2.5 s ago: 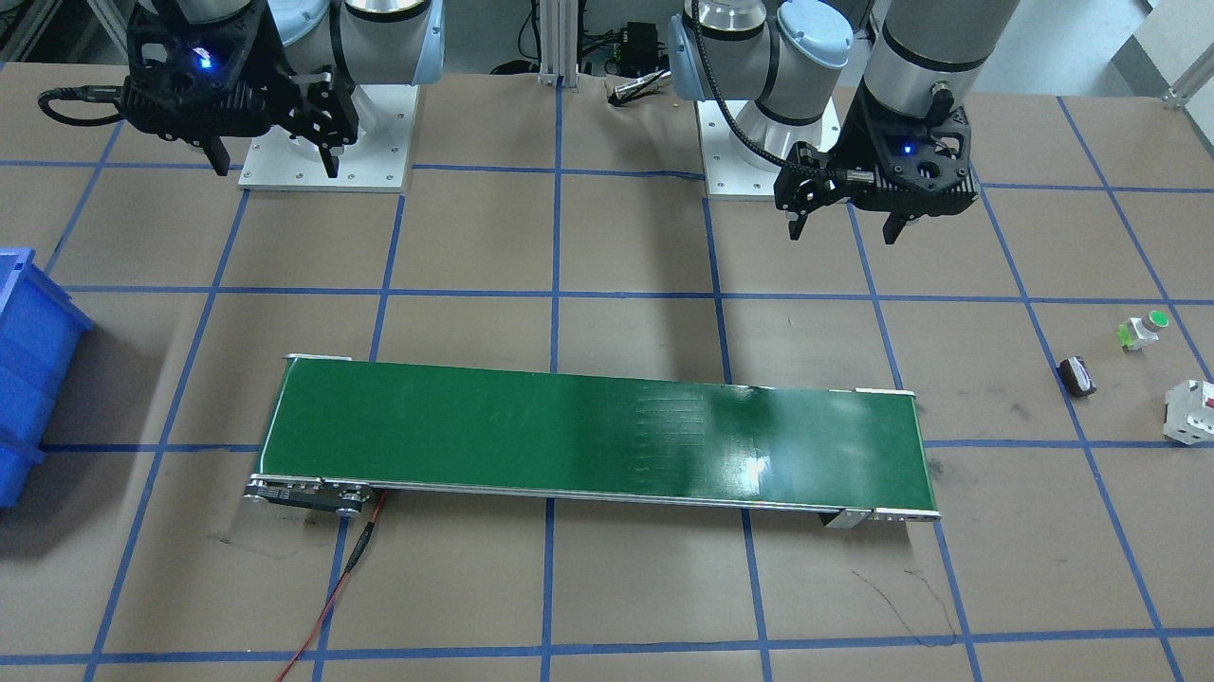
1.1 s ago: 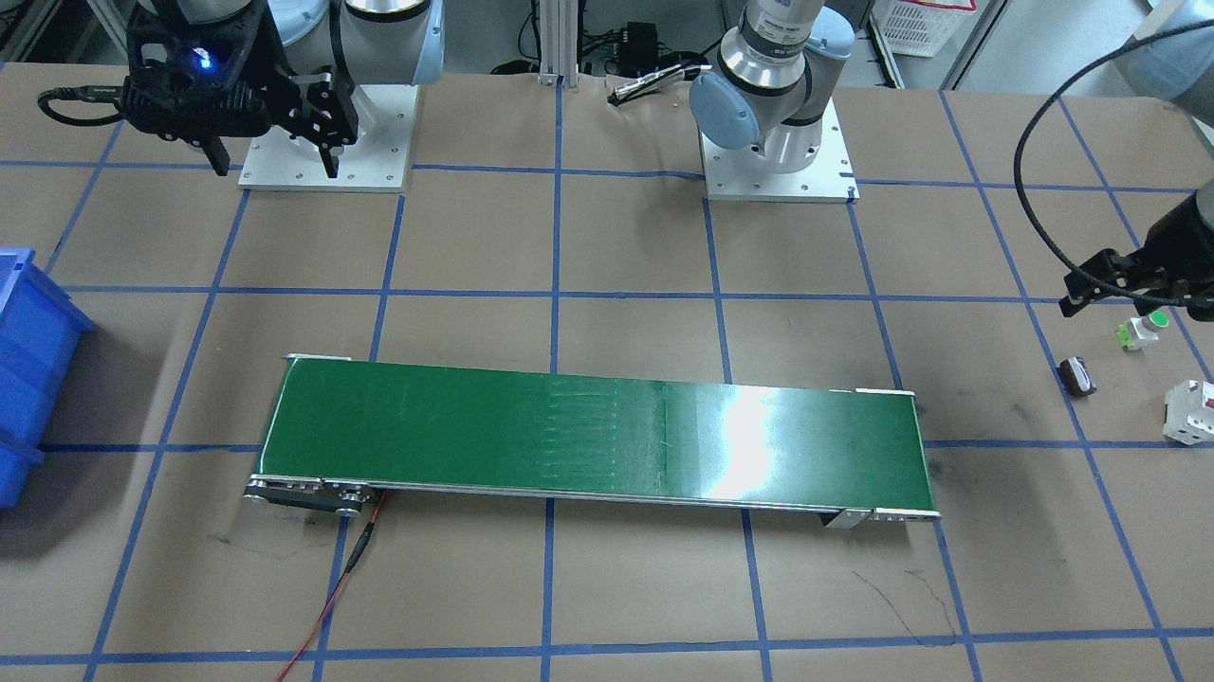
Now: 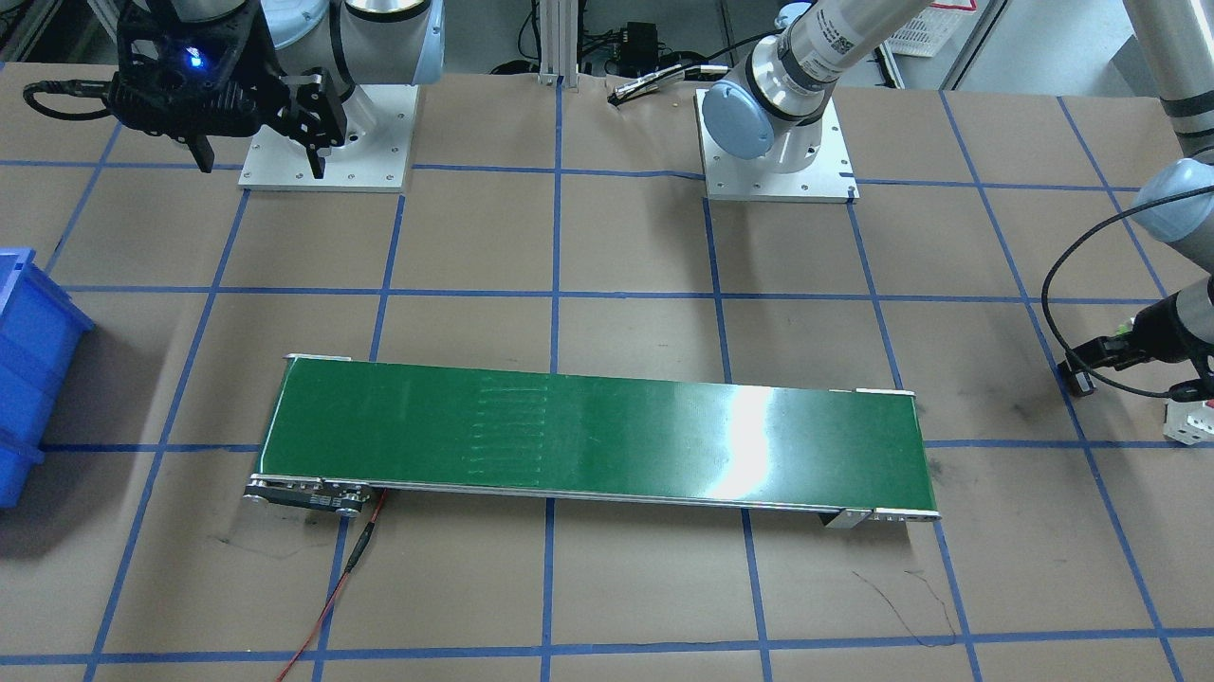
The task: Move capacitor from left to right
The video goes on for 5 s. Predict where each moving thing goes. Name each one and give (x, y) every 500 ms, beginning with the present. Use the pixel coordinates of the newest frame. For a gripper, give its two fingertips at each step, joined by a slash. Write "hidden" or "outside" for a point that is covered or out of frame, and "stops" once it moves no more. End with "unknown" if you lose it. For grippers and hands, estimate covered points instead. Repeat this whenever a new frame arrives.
small black cylindrical capacitor: (1075, 375) (1086, 371) (1097, 368) (1108, 364) (1031, 393) (955, 423) (893, 445) (878, 447) (851, 446) (811, 445) (772, 443)
robot's left gripper: (1111, 365)/(1062, 372) (1099, 368)/(1053, 375) (1083, 371)/(1061, 374) (1107, 360)/(1085, 362) (1002, 388)/(974, 385) (914, 419)/(888, 415) (899, 442)/(874, 438) (895, 442)/(869, 440) (937, 391)/(870, 386) (966, 301)/(886, 300) (974, 291)/(894, 296)
robot's right gripper: (319, 178)/(216, 171) (321, 181)/(218, 175) (321, 184)/(219, 178) (321, 185)/(218, 179) (317, 185)/(214, 179) (318, 185)/(215, 179) (319, 188)/(216, 182) (322, 198)/(220, 193) (325, 202)/(222, 197) (361, 209)/(260, 218) (381, 295)/(287, 306)

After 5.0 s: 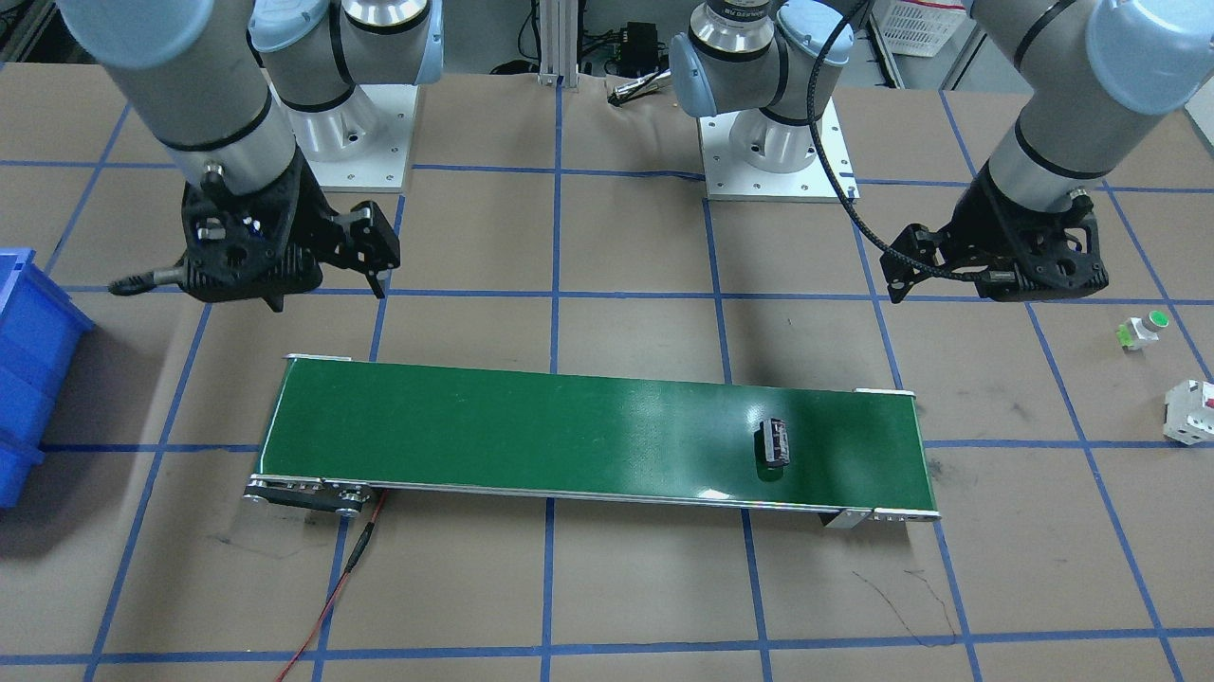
small black cylindrical capacitor: (772, 443) (738, 441) (704, 439) (668, 437) (634, 434) (601, 432) (568, 430) (536, 428) (503, 426) (467, 424) (431, 422)
robot's left gripper: (974, 291)/(894, 296) (988, 282)/(908, 290) (989, 285)/(909, 293) (991, 284)/(910, 293) (989, 284)/(908, 292) (977, 283)/(898, 291) (948, 287)/(869, 293) (918, 291)/(837, 294) stops
robot's right gripper: (381, 295)/(287, 306) (423, 375)/(343, 388) (414, 386)/(341, 400) (395, 393)/(326, 406) (395, 394)/(326, 406) (392, 395)/(322, 407) (391, 397)/(322, 410) (391, 400)/(322, 412) (391, 400)/(321, 412) (393, 402)/(325, 410) (405, 401)/(338, 405)

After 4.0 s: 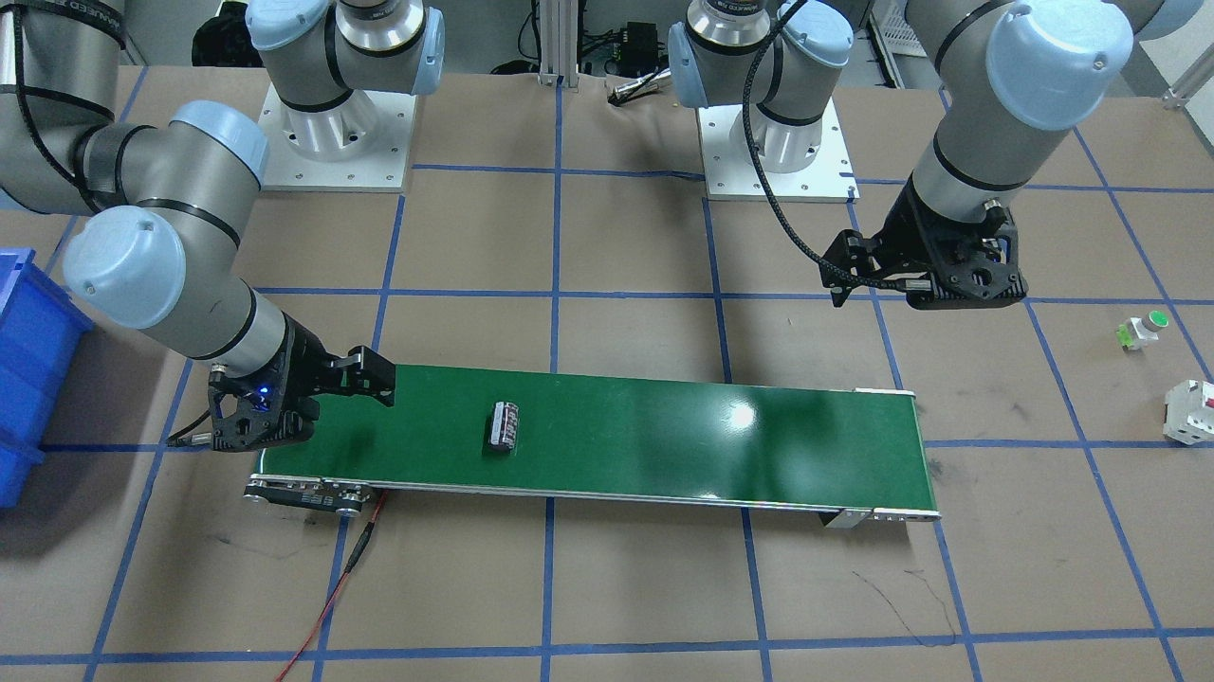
small black cylindrical capacitor: (503, 426) (467, 424) (431, 422) (395, 421) (344, 422) (294, 422) (140, 402) hidden hidden hidden hidden
robot's left gripper: (918, 297)/(838, 300) (917, 298)/(837, 301) (916, 298)/(836, 302) (916, 299)/(836, 302) (916, 300)/(836, 303) (924, 309)/(842, 313) (928, 318)/(848, 327) stops
robot's right gripper: (391, 400)/(321, 412) (393, 402)/(325, 410) (405, 401)/(338, 405) (411, 403)/(347, 406) (382, 411)/(331, 412) (311, 418)/(282, 418) (117, 385)/(83, 386) outside outside outside outside

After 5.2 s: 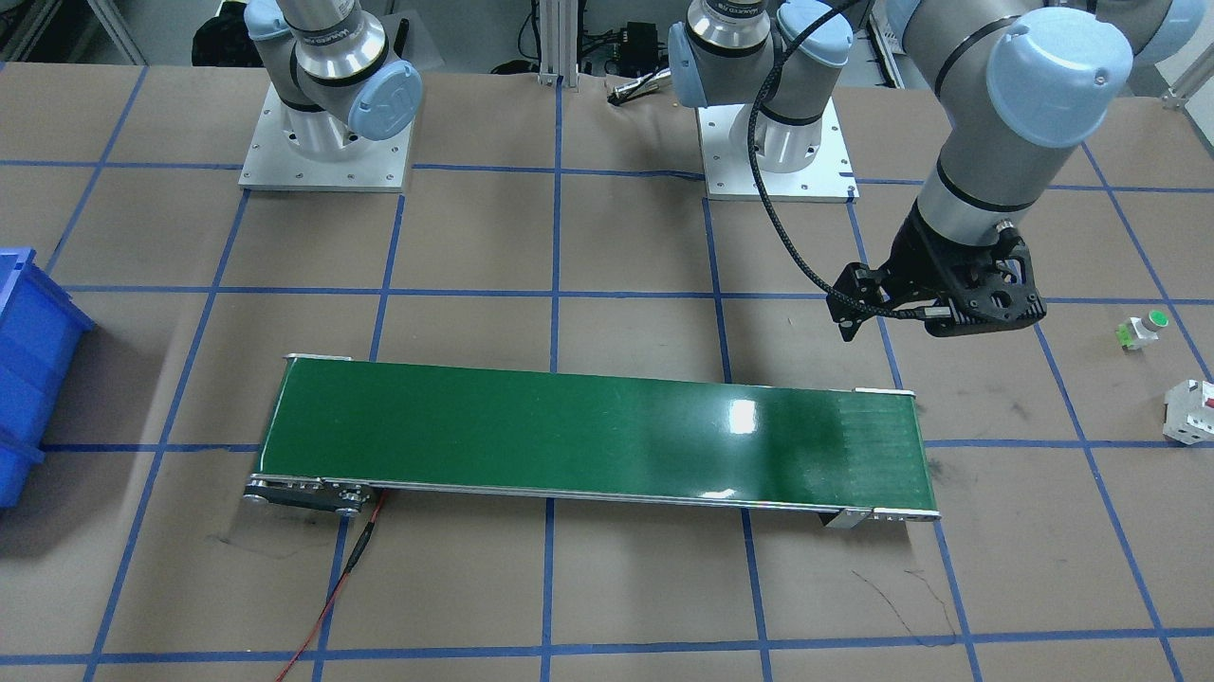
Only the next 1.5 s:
robot's left gripper: (927, 325)/(847, 335) (926, 325)/(846, 335) (917, 305)/(835, 313) (899, 281)/(816, 286)
robot's right gripper: outside (23, 262)/outside (256, 227)/(150, 226) (394, 210)/(295, 207)

